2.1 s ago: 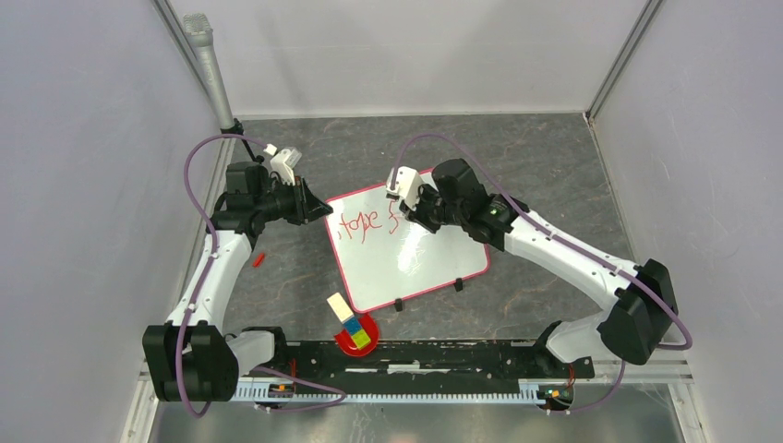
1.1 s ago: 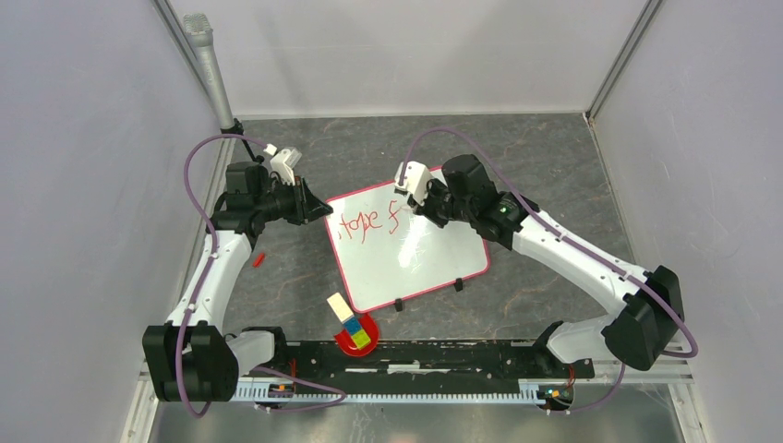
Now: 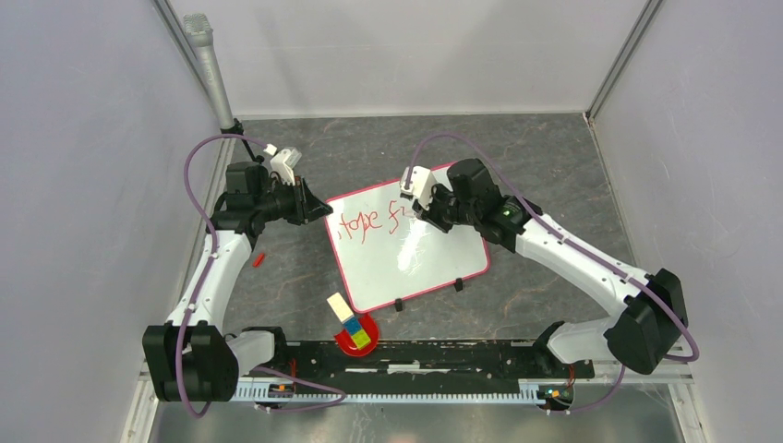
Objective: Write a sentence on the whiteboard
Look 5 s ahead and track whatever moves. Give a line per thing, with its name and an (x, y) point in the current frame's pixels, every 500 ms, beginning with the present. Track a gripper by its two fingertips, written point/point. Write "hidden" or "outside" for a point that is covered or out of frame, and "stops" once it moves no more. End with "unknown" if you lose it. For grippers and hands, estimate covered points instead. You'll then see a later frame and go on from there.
red marker pen: (416, 212) (418, 213) (423, 204) (423, 203) (424, 210) (425, 210) (428, 206) (434, 200) (432, 196) (433, 211) (435, 204)
robot's right gripper: (420, 213)/(421, 211) (422, 217)/(423, 214) (427, 203)/(428, 201) (426, 204)/(427, 201) (427, 213)/(428, 211) (432, 212)/(433, 210) (430, 209)/(431, 206) (439, 201)/(440, 199) (435, 199)/(436, 197) (436, 215)/(437, 213) (441, 202)/(442, 200)

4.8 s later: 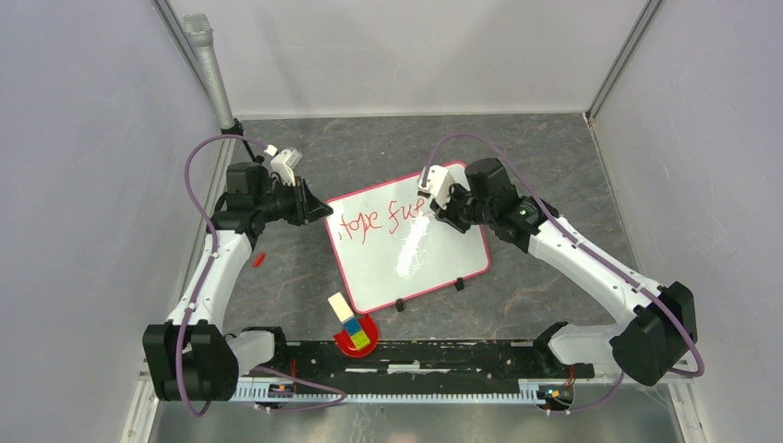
red marker pen: (434, 210) (436, 194) (439, 196) (441, 205) (444, 198) (441, 194) (441, 198) (444, 205) (441, 210) (416, 235) (401, 251)
robot's right gripper: (439, 214)/(440, 211) (442, 190)/(443, 188) (441, 195)/(442, 193) (445, 208)/(446, 206) (449, 197)/(450, 195) (446, 195)/(447, 193) (446, 199)/(447, 197) (454, 204)/(455, 202) (447, 212)/(448, 210) (416, 238)/(417, 236) (398, 254)/(398, 251)

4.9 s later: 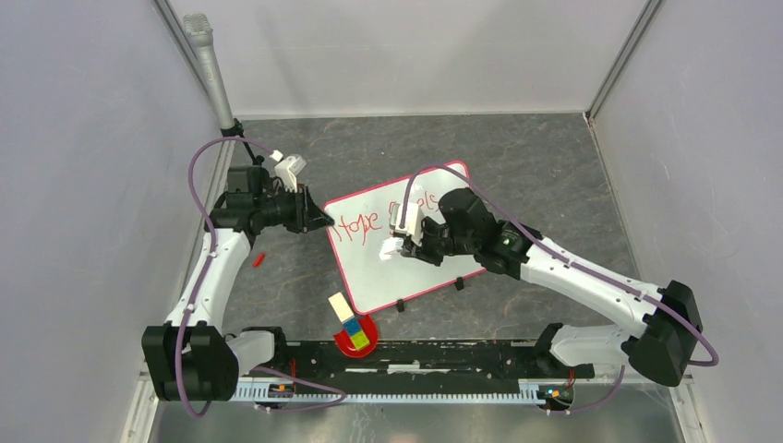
red marker pen: (404, 248) (394, 258) (386, 264) (373, 264) (369, 262) (370, 271) (373, 286) (372, 284) (373, 278) (377, 280) (379, 284)
robot's right gripper: (402, 251)/(403, 248) (394, 257)/(394, 255) (386, 264)/(386, 261) (375, 260)/(375, 258) (371, 257)/(372, 255) (374, 262)/(375, 259) (379, 284)/(379, 281) (377, 277)/(378, 274) (380, 268)/(380, 266) (384, 277)/(385, 275) (386, 279)/(387, 277)

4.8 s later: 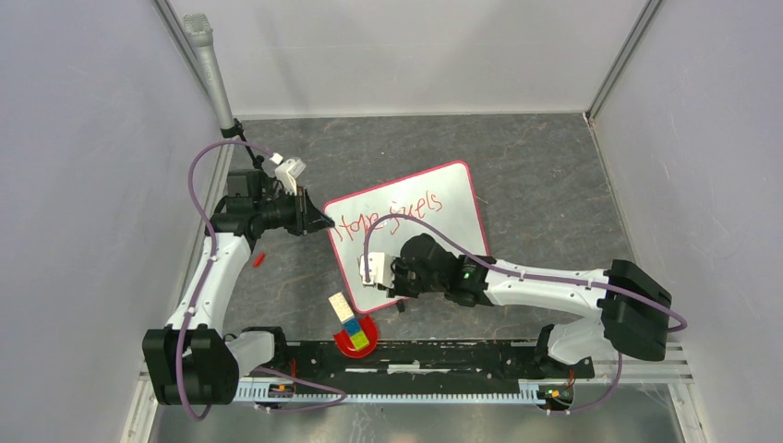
red marker pen: (379, 286) (379, 281) (380, 276) (382, 270) (381, 274) (386, 280) (391, 278) (396, 272) (393, 267) (388, 265) (390, 274)
robot's right gripper: (385, 280)/(385, 278) (385, 276)/(386, 273) (390, 270)/(390, 268) (390, 265)/(390, 262) (386, 268)/(387, 265) (392, 277)/(392, 275) (398, 276)/(399, 274) (401, 271)/(402, 268) (400, 266)/(401, 263) (393, 262)/(393, 260) (397, 273)/(397, 271)

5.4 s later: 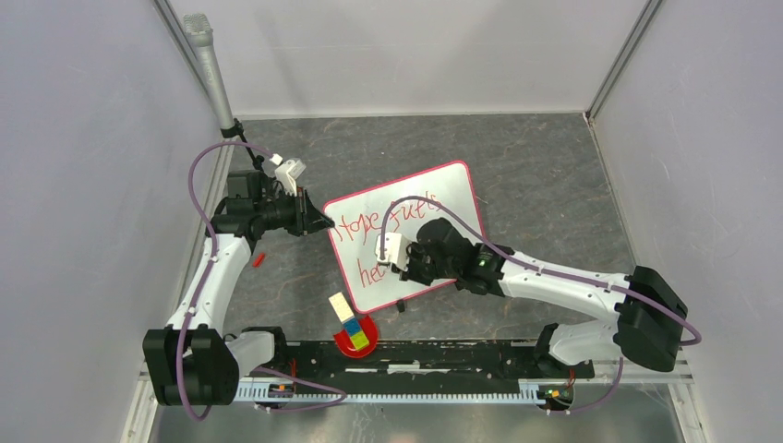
red marker pen: (394, 268) (394, 261) (400, 269) (399, 264) (399, 262) (401, 264) (403, 266) (404, 261) (406, 262) (408, 259) (413, 253)
robot's right gripper: (400, 268)/(400, 265) (399, 259)/(399, 257) (405, 270)/(405, 267) (403, 262)/(404, 260) (404, 258)/(405, 255) (411, 274)/(412, 271) (407, 262)/(407, 260) (410, 259)/(410, 257) (411, 262)/(412, 259) (416, 255)/(416, 253) (418, 251)/(418, 248)

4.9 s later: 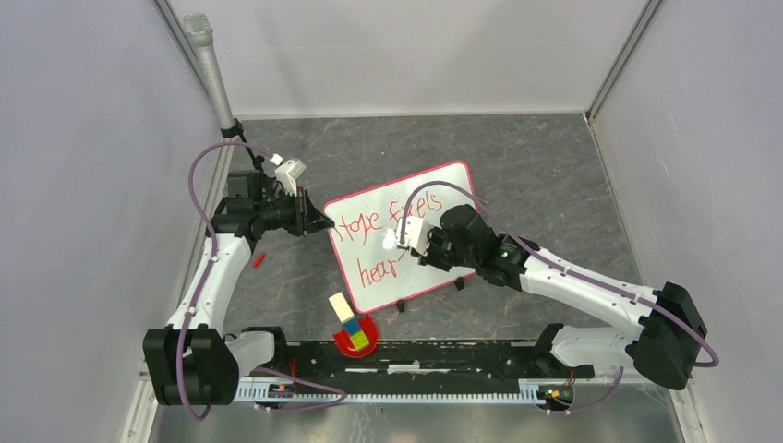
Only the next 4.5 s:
red marker pen: (414, 253) (412, 254) (415, 262) (420, 266) (421, 258) (420, 252) (419, 252) (421, 258) (424, 263) (423, 268)
robot's right gripper: (419, 251)/(419, 249) (412, 248)/(413, 246) (420, 266)/(420, 264) (423, 268)/(424, 266) (427, 261)/(428, 258) (426, 251)/(426, 249) (423, 252)/(424, 249) (424, 258)/(425, 256) (429, 262)/(430, 259) (425, 271)/(426, 268)

